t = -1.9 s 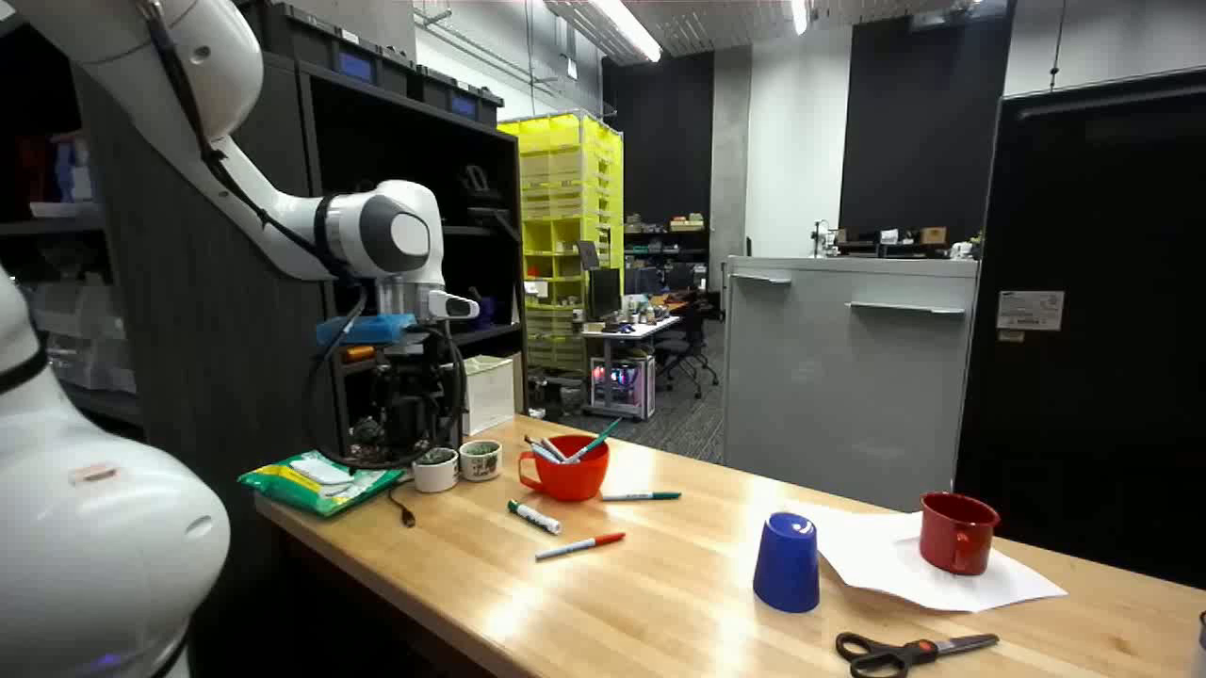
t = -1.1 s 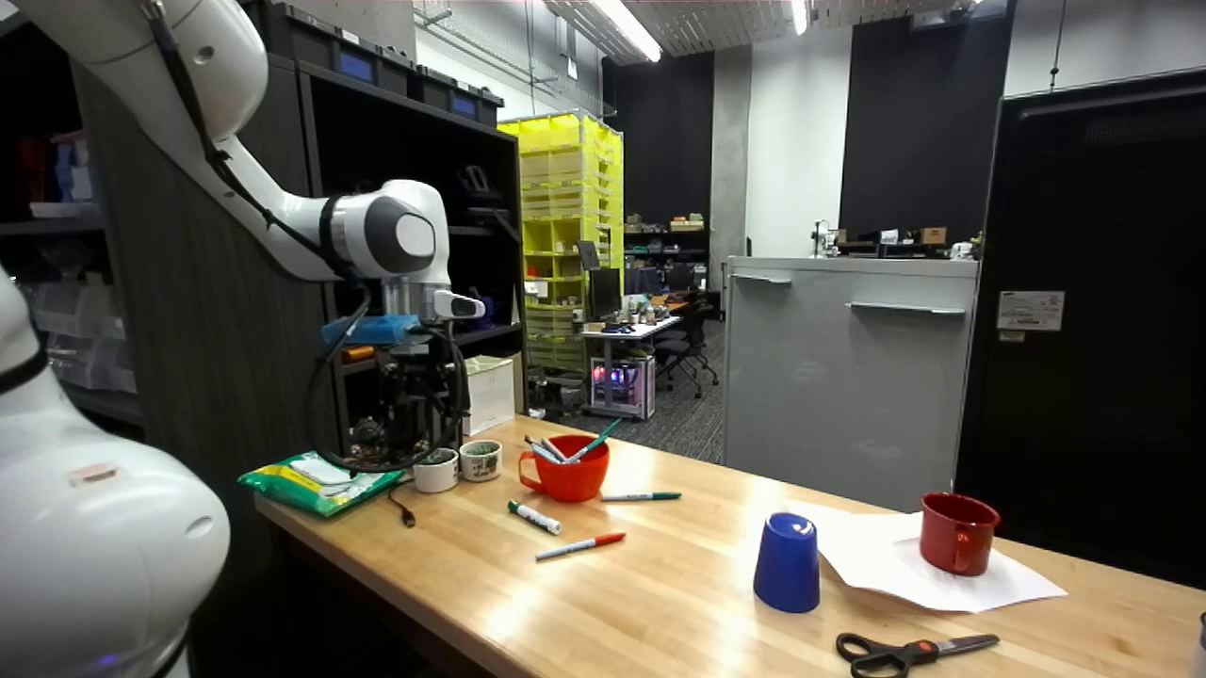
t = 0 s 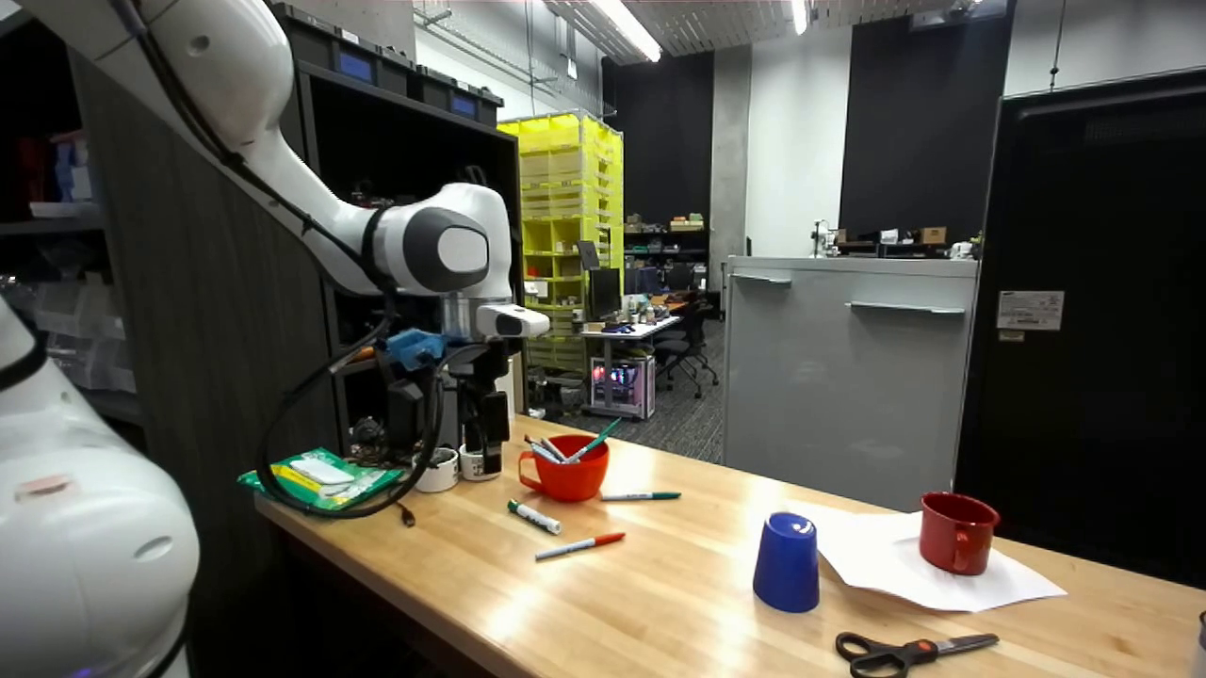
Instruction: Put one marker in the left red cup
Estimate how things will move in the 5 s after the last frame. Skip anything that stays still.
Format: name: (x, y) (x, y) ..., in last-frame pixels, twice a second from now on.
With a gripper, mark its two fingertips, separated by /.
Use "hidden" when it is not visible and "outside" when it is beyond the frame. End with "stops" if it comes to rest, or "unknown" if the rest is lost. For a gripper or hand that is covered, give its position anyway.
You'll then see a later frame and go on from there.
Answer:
gripper: (494, 472)/(476, 452) (525, 487)/(515, 458) (548, 498)/(537, 466) (564, 511)/(552, 475) (566, 530)/(555, 492) (578, 535)/(565, 499) (593, 535)/(580, 500) (596, 531)/(584, 499) (601, 543)/(590, 511) (606, 556)/(595, 524) (606, 551)/(597, 529)

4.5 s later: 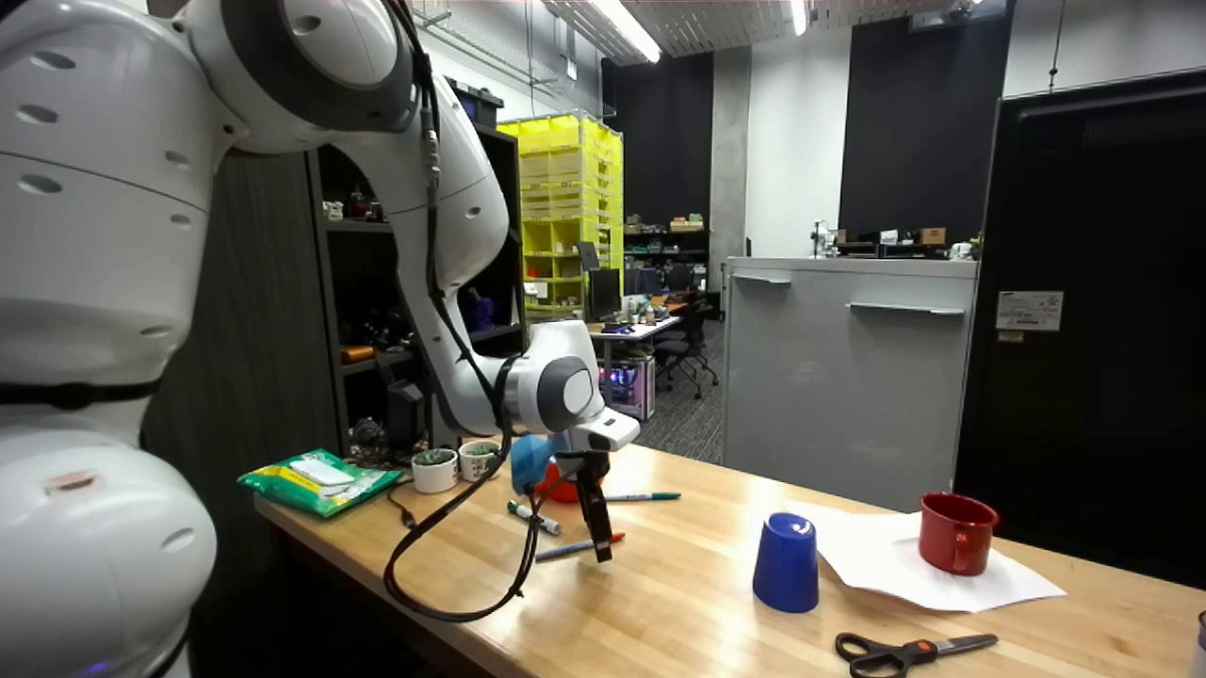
red-capped marker: (580, 546) (584, 543) (587, 539) (592, 528) (603, 486) (604, 438) (601, 413) (600, 411) (600, 409) (603, 417) (602, 429)
gripper: (606, 557)/(595, 525) (605, 550)/(597, 529) (601, 537)/(599, 532) (615, 537)/(613, 533) (632, 493)/(629, 489) (630, 429)/(627, 426) (626, 395)/(623, 392) (620, 383)/(617, 382) (623, 386)/(619, 385) (625, 404)/(621, 403) (627, 414)/(623, 413)

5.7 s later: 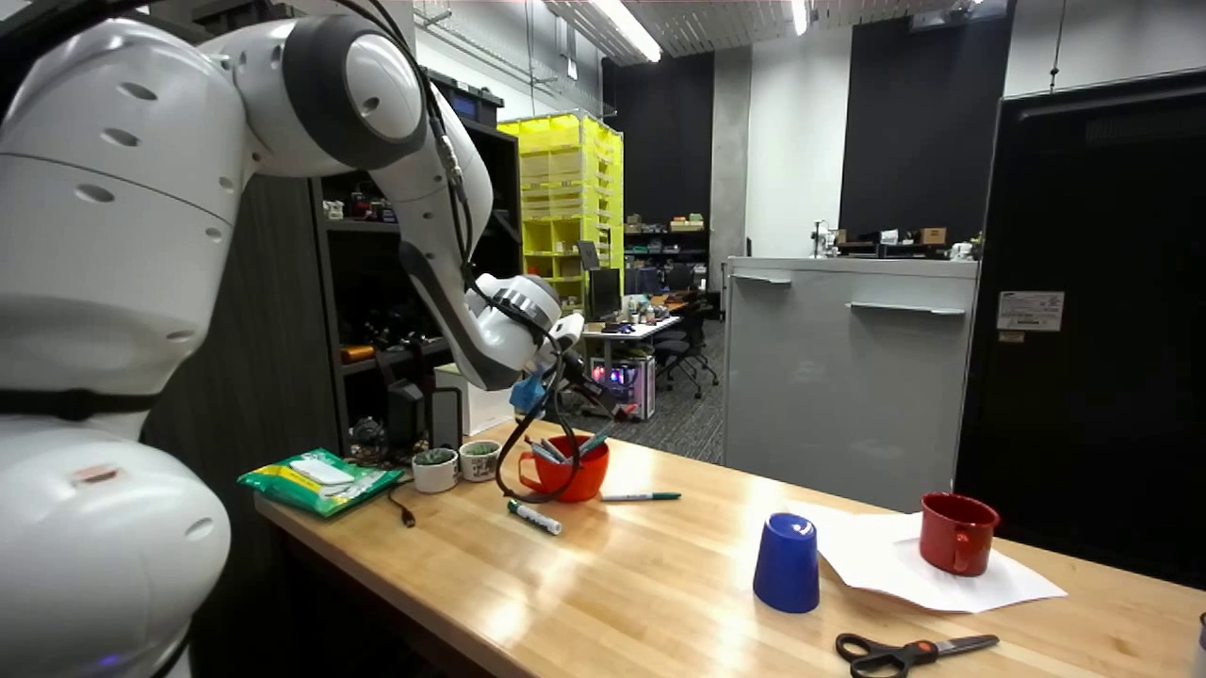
gripper: (626, 416)/(622, 415) (628, 428)/(624, 427) (628, 429)/(625, 428) (622, 428)/(619, 426) (618, 430)/(615, 429) (617, 432)/(613, 431) (620, 432)/(607, 427) (615, 421)/(597, 415) (603, 407)/(584, 400) (571, 407)/(548, 395) (528, 415)/(500, 399)

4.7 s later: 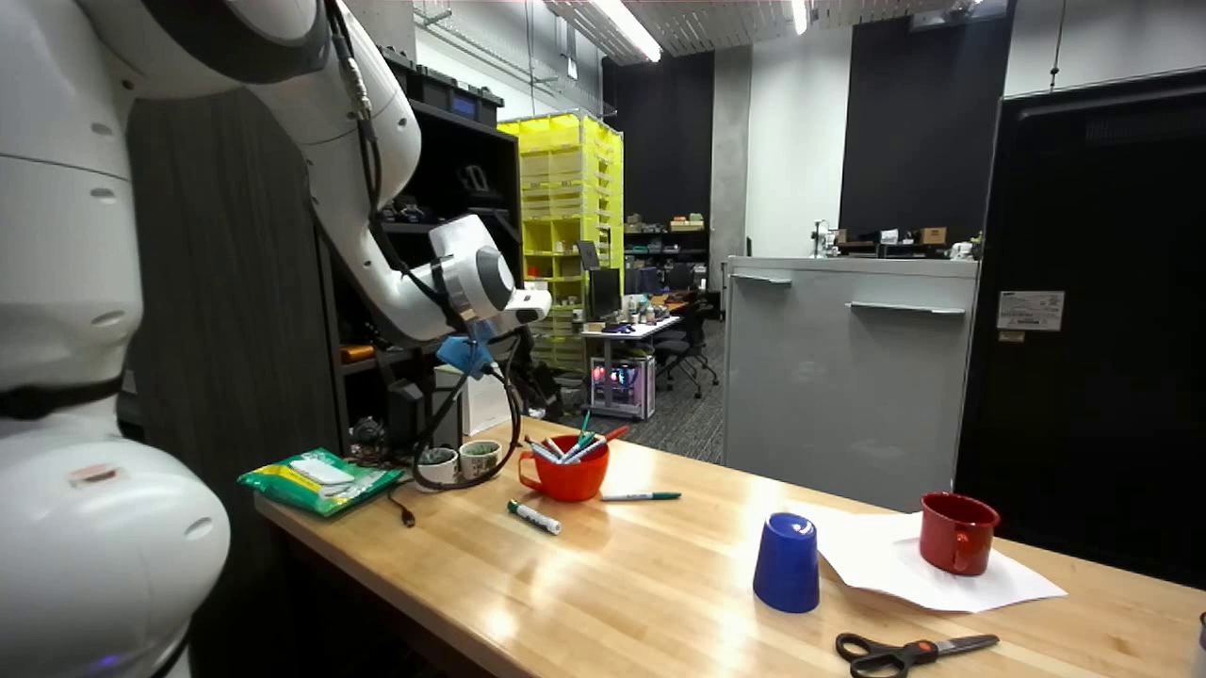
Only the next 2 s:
gripper: (555, 411)/(530, 397) (513, 410)/(484, 391) (521, 389)/(494, 369) (519, 392)/(488, 375) (527, 390)/(482, 382)

